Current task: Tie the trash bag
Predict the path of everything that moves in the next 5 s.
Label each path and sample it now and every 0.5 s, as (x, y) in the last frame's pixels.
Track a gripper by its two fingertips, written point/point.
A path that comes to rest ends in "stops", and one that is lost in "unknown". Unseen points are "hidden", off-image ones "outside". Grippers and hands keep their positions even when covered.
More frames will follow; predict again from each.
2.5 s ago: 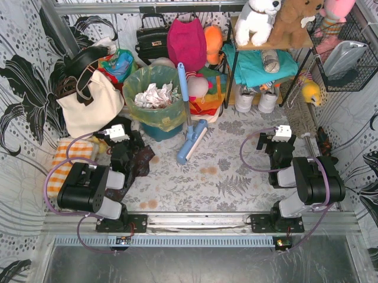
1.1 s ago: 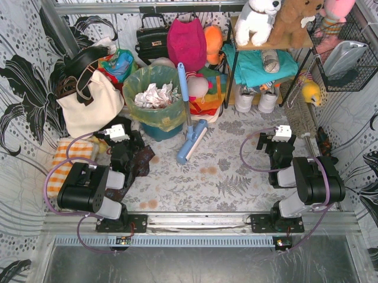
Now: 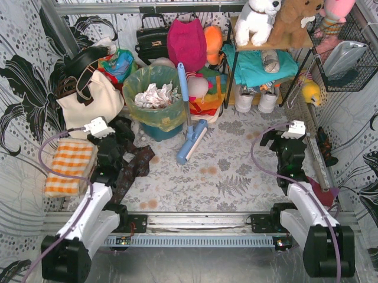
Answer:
blue sponge mop: (190, 121) (190, 121) (190, 121) (190, 121) (190, 121) (189, 121) (189, 121) (189, 121) (196, 112) (252, 96) (260, 95)
robot's left gripper: (105, 130)/(124, 122) (97, 134)/(117, 123) (107, 133)/(128, 125) (111, 132)/(132, 126) (123, 129)/(143, 127) stops
robot's right gripper: (264, 130)/(285, 133) (258, 125)/(278, 126) (257, 121)/(276, 121) (250, 115)/(265, 113) (217, 105)/(230, 99) (193, 94)/(203, 88) (179, 89)/(186, 84) (177, 87)/(182, 84) (194, 82)/(198, 80) (251, 71)/(256, 70) (284, 74)/(289, 75)

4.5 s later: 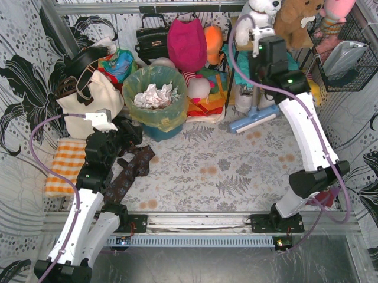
blue sponge mop: (255, 96) (260, 95) (266, 95) (271, 94) stops
teal trash bin: (156, 104) (156, 104) (156, 104) (156, 104) (156, 104) (156, 104) (156, 104) (156, 104) (157, 105) (163, 107) (169, 109)
yellow trash bag with crumpled paper: (155, 98) (155, 98) (155, 98) (155, 98) (155, 98) (155, 98) (155, 98) (156, 98) (157, 99) (163, 103) (169, 107)
robot's left gripper: (121, 129)/(141, 126) (120, 129)/(140, 126) (120, 128)/(140, 126) (118, 128)/(138, 125) (108, 132)/(129, 126) (100, 126)/(120, 115) (101, 104)/(122, 92) (113, 98)/(130, 92) (118, 97)/(129, 93) (123, 97)/(125, 96) (128, 105)/(130, 105)
robot's right gripper: (254, 70)/(259, 69) (285, 75)/(290, 75) (287, 72)/(292, 73) (282, 64)/(298, 68) (273, 62)/(291, 65) (217, 81)/(231, 81) (193, 75)/(204, 76) (185, 82)/(193, 82) (181, 86)/(188, 87) (181, 86)/(183, 86) (186, 96)/(188, 97)

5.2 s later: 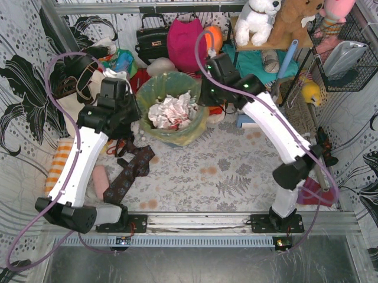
teal trash bin: (172, 110) (192, 130) (204, 147) (204, 157) (204, 159) (204, 156) (203, 153) stops
yellow trash bag with crumpled paper: (172, 108) (192, 130) (204, 148) (204, 158) (204, 160) (204, 156) (203, 153) (203, 153) (204, 153) (202, 152) (201, 151)
robot's left gripper: (138, 114)/(141, 113) (168, 140)/(170, 140) (170, 155)/(172, 155) (169, 166)/(171, 166) (170, 167)/(172, 166) (171, 162)/(178, 161) (159, 144)/(172, 142) (156, 145)/(170, 143) (162, 149)/(176, 148) stops
robot's right gripper: (199, 102)/(200, 102) (232, 130)/(233, 131) (237, 149)/(238, 149) (237, 165)/(238, 165) (237, 166)/(238, 166) (230, 153)/(237, 154) (231, 135)/(243, 137) (254, 150)/(269, 153) (236, 166)/(247, 170) (233, 162)/(243, 167) (229, 163)/(239, 167)

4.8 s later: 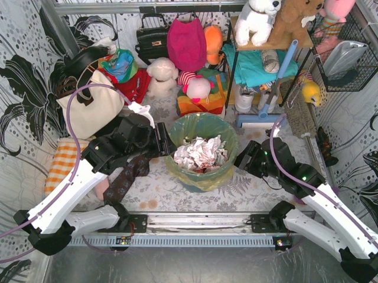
teal trash bin: (201, 152) (200, 152) (201, 152) (201, 152) (200, 151) (196, 149) (196, 147) (196, 145) (196, 143) stops
yellow trash bag with crumpled paper: (201, 152) (200, 151) (202, 151) (202, 151) (201, 149) (199, 145) (198, 142) (198, 140) stops
robot's left gripper: (162, 149)/(176, 148) (162, 151)/(176, 150) (162, 152)/(176, 151) (162, 153)/(176, 152) (161, 153)/(174, 152) (163, 157)/(173, 155) (167, 159)/(177, 157) (152, 152)/(164, 149) (151, 168)/(162, 164) (162, 163)/(172, 159) (170, 164)/(174, 162)
robot's right gripper: (231, 162)/(241, 166) (233, 168)/(241, 172) (238, 168)/(245, 170) (226, 172)/(234, 176) (231, 169)/(231, 169) (232, 142)/(232, 142) (231, 125)/(231, 125) (211, 117)/(211, 117) (205, 116)/(205, 116) (206, 117)/(206, 117) (207, 120)/(207, 120)

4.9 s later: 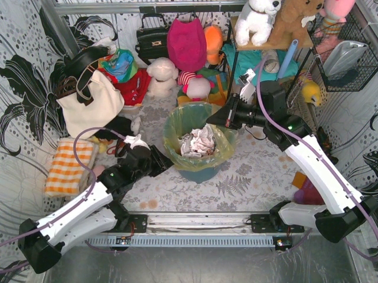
teal trash bin: (198, 143) (200, 142) (200, 142) (200, 142) (200, 142) (200, 141) (200, 141) (200, 141) (199, 141) (200, 145) (209, 148)
yellow trash bag with crumpled paper: (200, 137) (200, 137) (200, 137) (200, 137) (200, 137) (201, 135) (200, 135) (200, 135) (200, 134) (199, 136) (209, 137)
robot's left gripper: (168, 165)/(174, 162) (174, 160)/(174, 160) (166, 147)/(166, 147) (159, 156)/(162, 155) (169, 161)/(174, 157) (171, 163)/(175, 159) (173, 159)/(174, 157) (172, 152)/(172, 152) (168, 147)/(168, 147) (170, 137)/(170, 137) (176, 126)/(176, 126)
robot's right gripper: (206, 120)/(206, 120) (207, 121)/(207, 121) (207, 120)/(207, 120) (208, 120)/(208, 120) (209, 120)/(209, 120) (209, 120)/(209, 120) (210, 120)/(210, 120) (211, 121)/(211, 121) (211, 122)/(211, 122) (211, 120)/(211, 120) (214, 98)/(214, 98)

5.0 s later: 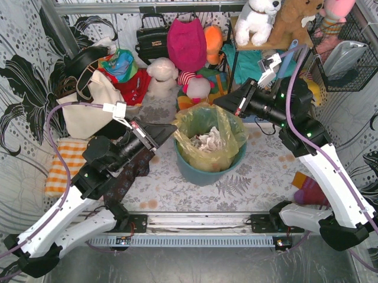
yellow trash bag with crumpled paper: (209, 137) (205, 134) (200, 131) (197, 131) (198, 134) (200, 132) (200, 132) (203, 133) (201, 133) (199, 133) (198, 133)
robot's left gripper: (176, 126)/(176, 126) (170, 119)/(170, 119) (162, 114)/(162, 114) (156, 112)/(156, 112) (142, 103)/(155, 105) (156, 118)/(177, 120) (160, 120)/(165, 120) (176, 115)/(176, 115) (174, 146)/(174, 146) (142, 139)/(151, 139) (144, 123)/(165, 121)
robot's right gripper: (214, 100)/(214, 100) (215, 93)/(215, 93) (209, 92)/(209, 92) (216, 90)/(216, 90) (223, 106)/(223, 106) (223, 110)/(223, 110) (223, 110)/(223, 110) (226, 109)/(226, 109) (215, 125)/(215, 125) (215, 130)/(215, 130) (216, 129)/(216, 129)

